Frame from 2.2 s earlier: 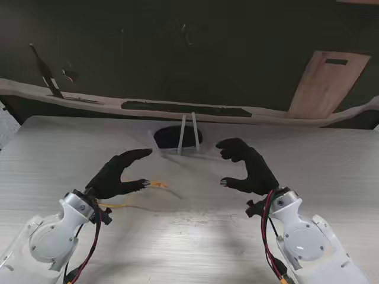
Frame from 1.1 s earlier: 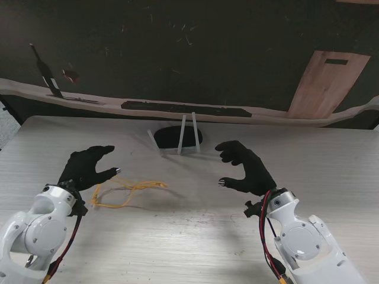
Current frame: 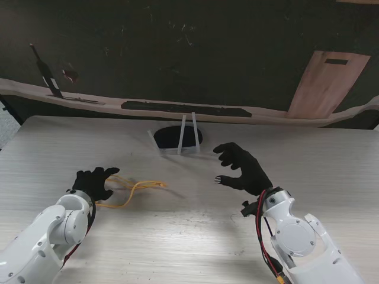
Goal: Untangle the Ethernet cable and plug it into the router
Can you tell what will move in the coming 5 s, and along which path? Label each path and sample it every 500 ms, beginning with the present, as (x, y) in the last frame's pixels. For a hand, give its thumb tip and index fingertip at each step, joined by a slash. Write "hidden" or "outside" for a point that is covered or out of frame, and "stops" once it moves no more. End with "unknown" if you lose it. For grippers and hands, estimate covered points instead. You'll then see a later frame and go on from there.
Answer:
yellow Ethernet cable: (126, 191) (129, 191) (139, 184) (150, 179) (163, 179) (175, 179) (178, 181) (182, 181) (186, 171) (180, 169) (170, 173)
left hand: (113, 192)/(119, 170) (113, 183)/(116, 179) (121, 172)/(125, 168) (133, 163)/(136, 159) (151, 161)/(154, 157) (165, 160)/(170, 155) (167, 159)/(172, 152) (165, 158)/(166, 139) (163, 162)/(159, 133) (167, 165)/(162, 143) (171, 162)/(169, 151)
right hand: (216, 179)/(214, 151) (216, 178)/(214, 151) (214, 178)/(212, 153) (209, 180)/(206, 155) (195, 184)/(192, 157) (182, 187)/(179, 159) (175, 183)/(172, 169) (180, 173)/(176, 171) (187, 160)/(186, 157) (181, 160)/(180, 153) (169, 165)/(167, 154)

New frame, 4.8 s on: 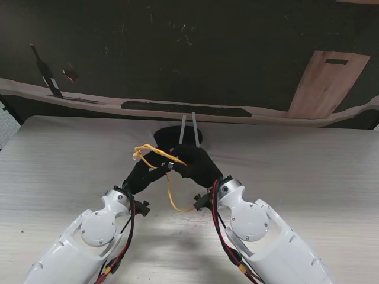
yellow Ethernet cable: (171, 173) (171, 172) (173, 172) (164, 167) (168, 170) (124, 176) (134, 186) (159, 182) (162, 182) (163, 178) (161, 177)
left hand: (172, 165)/(168, 150) (167, 160)/(167, 153) (159, 158)/(163, 155) (122, 152)/(126, 147) (107, 151)/(110, 146) (109, 151)/(112, 147) (135, 156)/(139, 152) (162, 156)/(165, 151) (165, 154)/(168, 148) (142, 151)/(145, 145) (115, 146)/(117, 142)
right hand: (171, 166)/(169, 155) (174, 164)/(171, 156) (182, 161)/(180, 159) (192, 165)/(191, 162) (198, 172)/(197, 168) (203, 175)/(202, 171) (197, 174)/(194, 163) (185, 177)/(182, 153) (175, 179)/(169, 169) (181, 177)/(174, 172) (191, 180)/(185, 180)

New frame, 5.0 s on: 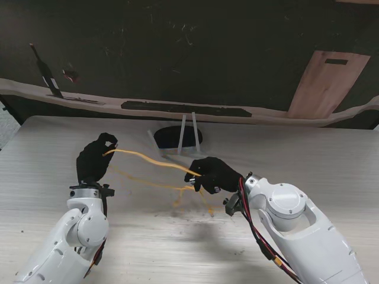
yellow Ethernet cable: (161, 177) (155, 174) (154, 182) (160, 183) (160, 184) (159, 185) (161, 185) (164, 185) (165, 185) (178, 182) (195, 176)
left hand: (115, 146)/(117, 142) (98, 146)/(98, 141) (108, 151)/(110, 147) (117, 156)/(118, 152) (117, 156)/(118, 152) (120, 156)/(120, 152) (127, 156)/(127, 150) (134, 154)/(133, 149) (137, 154)/(136, 149) (151, 155)/(144, 141) (165, 160)/(162, 155)
right hand: (191, 180)/(185, 180) (204, 182)/(201, 180) (200, 173)/(198, 168) (191, 173)/(188, 160) (195, 174)/(191, 152) (191, 184)/(182, 167) (178, 205)/(164, 202) (174, 212)/(158, 212) (172, 218)/(162, 222) (176, 205)/(171, 209) (189, 179)/(185, 181)

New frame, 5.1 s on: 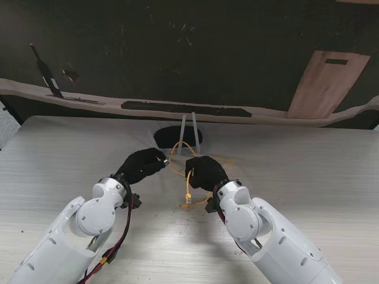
yellow Ethernet cable: (198, 175) (210, 173) (210, 173) (211, 172) (215, 173) (218, 176) (216, 175) (217, 179) (221, 188) (226, 196) (226, 200)
left hand: (168, 162)/(165, 157) (188, 172)/(188, 169) (190, 183)/(189, 170) (186, 185)/(188, 170) (184, 188)/(186, 176) (181, 192)/(183, 187) (178, 187)/(180, 182) (178, 186)/(180, 181) (178, 183)/(179, 179) (177, 180)/(178, 175) (175, 175)/(177, 165)
right hand: (191, 174)/(187, 176) (195, 172)/(191, 172) (194, 169)/(191, 166) (194, 168)/(192, 164) (195, 172)/(194, 167) (198, 180)/(196, 173) (194, 182)/(190, 163) (187, 178)/(184, 157) (181, 180)/(179, 167) (180, 179)/(180, 173) (184, 176)/(185, 172)

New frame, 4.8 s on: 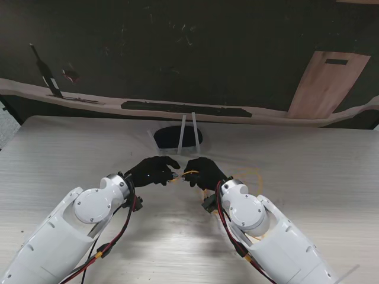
yellow Ethernet cable: (226, 198) (226, 203) (226, 203) (226, 204) (226, 204) (227, 205) (229, 204) (231, 205) stops
left hand: (176, 176)/(179, 167) (171, 174)/(174, 160) (173, 178)/(177, 167) (176, 177)/(178, 171) (176, 176)/(177, 171) (178, 178)/(178, 172) (179, 178)/(179, 173) (179, 178)/(180, 173) (180, 178)/(180, 173) (180, 178)/(181, 166) (177, 176)/(179, 165)
right hand: (183, 177)/(184, 173) (185, 173)/(187, 170) (184, 173)/(186, 170) (184, 174)/(185, 171) (184, 177)/(183, 170) (183, 178)/(182, 161) (183, 178)/(182, 162) (183, 178)/(182, 169) (184, 177)/(183, 172) (188, 175)/(187, 171) (188, 175)/(187, 170)

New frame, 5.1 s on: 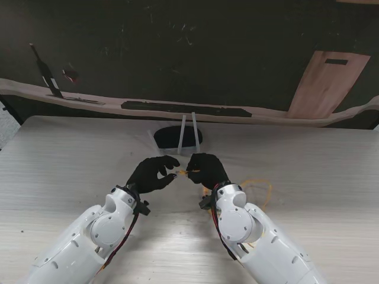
black router with white antennas: (178, 138) (178, 138) (178, 138) (178, 138) (178, 138) (178, 138) (178, 138) (178, 138) (178, 138) (174, 153) (164, 168)
left hand: (176, 175)/(179, 165) (177, 175)/(179, 169) (178, 176)/(179, 172) (178, 176)/(180, 172) (178, 177)/(180, 172) (176, 173)/(178, 165) (147, 162)/(145, 156) (150, 163)/(144, 143) (159, 150)/(155, 132) (163, 159)/(157, 143) (154, 182)/(146, 164)

